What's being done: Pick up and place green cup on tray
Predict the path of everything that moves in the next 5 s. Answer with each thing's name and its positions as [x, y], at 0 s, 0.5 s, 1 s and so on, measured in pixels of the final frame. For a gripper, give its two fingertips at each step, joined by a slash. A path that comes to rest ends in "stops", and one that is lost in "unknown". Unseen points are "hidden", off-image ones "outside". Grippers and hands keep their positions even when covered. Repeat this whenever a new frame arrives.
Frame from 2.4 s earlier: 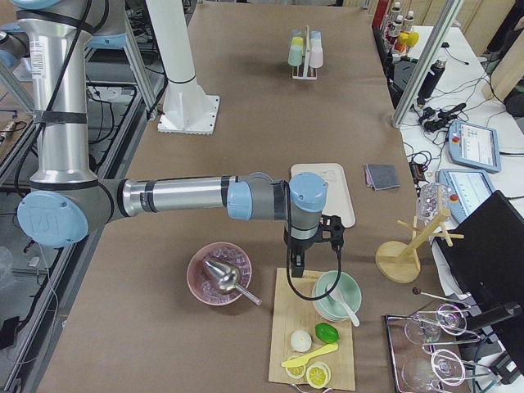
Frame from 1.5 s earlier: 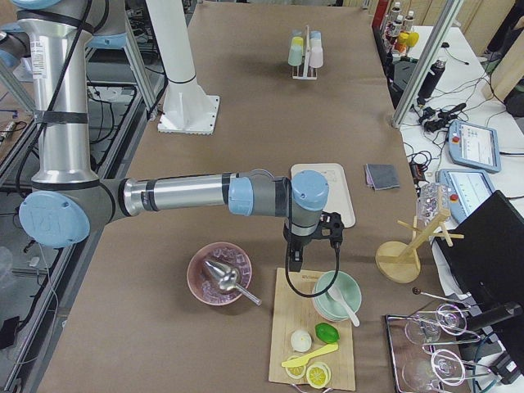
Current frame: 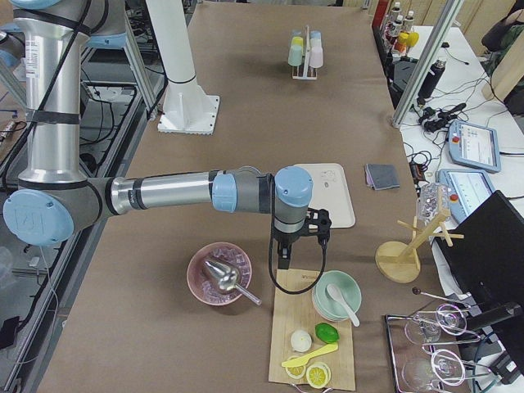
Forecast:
robot's left gripper: outside outside outside outside outside outside outside [310, 1]/[305, 11] [310, 12]/[300, 23] [309, 19]/[295, 28] [308, 32]/[291, 36]
robot's right gripper: [284, 236]/[283, 264] [278, 238]/[276, 266] [277, 238]/[276, 266] [279, 237]/[278, 265] [290, 227]/[291, 255] [304, 216]/[305, 242] [311, 220]/[311, 245] [322, 214]/[324, 237] [320, 212]/[324, 234] stops

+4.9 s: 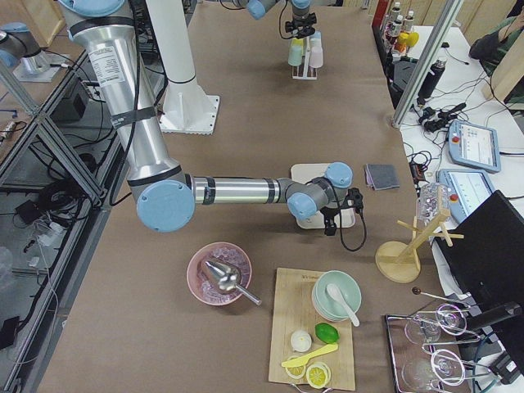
cream rectangular tray: [322, 196] [322, 196] [322, 196] [322, 196] [322, 196] [322, 196] [322, 196] [323, 195] [327, 186] [332, 175] [338, 158]
robot's left gripper: [309, 29]/[292, 34] [307, 39]/[290, 40] [304, 48]/[288, 45] [304, 53]/[288, 48] [305, 53]/[290, 48] [303, 54]/[288, 49] [304, 56]/[290, 50] [303, 59]/[289, 54] [304, 60]/[290, 55] [305, 60]/[290, 55] [303, 55]/[289, 52]
robot's right gripper: [323, 213]/[328, 234] [323, 217]/[326, 235] [322, 221]/[325, 235] [323, 223]/[324, 234] [323, 226]/[324, 231] [323, 227]/[324, 232] [323, 228]/[323, 232] [324, 229]/[324, 231] [327, 220]/[328, 221] [337, 202]/[337, 203] [341, 183]/[342, 184]

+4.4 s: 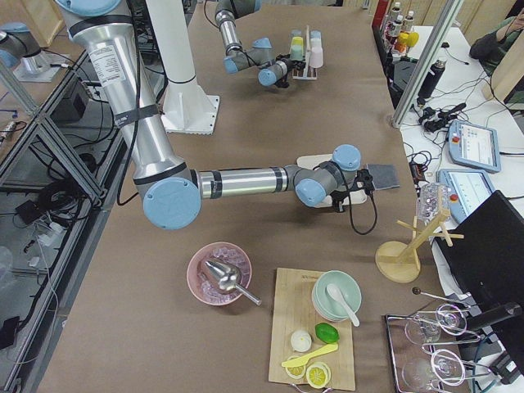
green cup: [296, 56] [296, 55] [296, 55] [297, 55] [297, 55] [297, 54] [297, 53] [297, 52] [296, 49] [295, 47] [293, 45]
cream rectangular tray: [331, 180] [336, 163] [337, 148] [329, 137] [320, 125] [316, 119] [314, 117] [311, 116] [308, 117] [305, 117] [303, 117]
robot's left gripper: [305, 61]/[290, 56] [303, 56]/[289, 52] [304, 55]/[290, 52] [305, 56]/[291, 52] [306, 56]/[292, 52] [305, 55]/[292, 50] [305, 54]/[292, 49] [305, 52]/[293, 48] [304, 51]/[294, 47] [303, 49]/[293, 45] [300, 41]/[289, 38]
robot's right gripper: [335, 207]/[335, 208] [341, 189]/[341, 190] [336, 169]/[336, 170] [324, 156]/[324, 157] [314, 146]/[314, 147] [309, 142]/[309, 143] [307, 138]/[307, 139] [304, 139]/[304, 140] stops

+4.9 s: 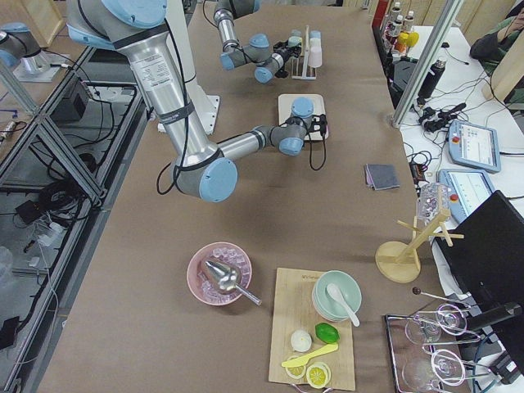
green cup: [294, 45] [290, 44] [286, 43] [288, 55] [294, 78] [301, 99] [310, 99] [315, 100] [316, 102] [316, 104] [315, 106]
robot's left gripper: [300, 43]/[290, 40] [296, 34]/[285, 33] [290, 36]/[279, 39] [287, 54]/[277, 63] [292, 80]/[285, 90] [303, 100]/[299, 109] [312, 101]/[309, 110] [316, 103]/[315, 111] [316, 104]/[316, 112] stops
robot's right gripper: [301, 140]/[301, 141] [301, 139]/[301, 145] [311, 131]/[311, 149] [320, 129]/[318, 149] [325, 146]/[325, 167] [319, 162]/[325, 183] [314, 184]/[322, 206] [305, 219]/[312, 243] [287, 245]/[288, 273] [280, 248]/[278, 278] [284, 252]/[281, 281]

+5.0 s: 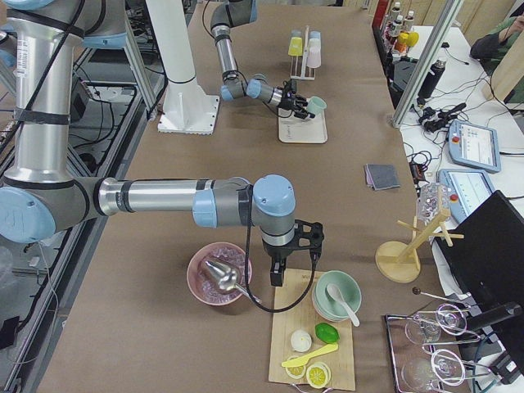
green cup: [315, 106] [313, 108] [310, 109] [307, 110] stops
robot's left gripper: [315, 108]/[316, 116] [311, 110]/[312, 119] [310, 110]/[311, 119] [307, 107]/[308, 119] [305, 106]/[305, 118] [301, 103]/[300, 114] [296, 98]/[295, 109] [300, 81]/[294, 92] [324, 59]/[316, 70] [333, 25]/[327, 35] outside/[315, 3]
robot's right gripper: [284, 252]/[281, 281] [289, 249]/[287, 278] [292, 249]/[293, 277] [297, 243]/[299, 272] [298, 239]/[299, 267] stops

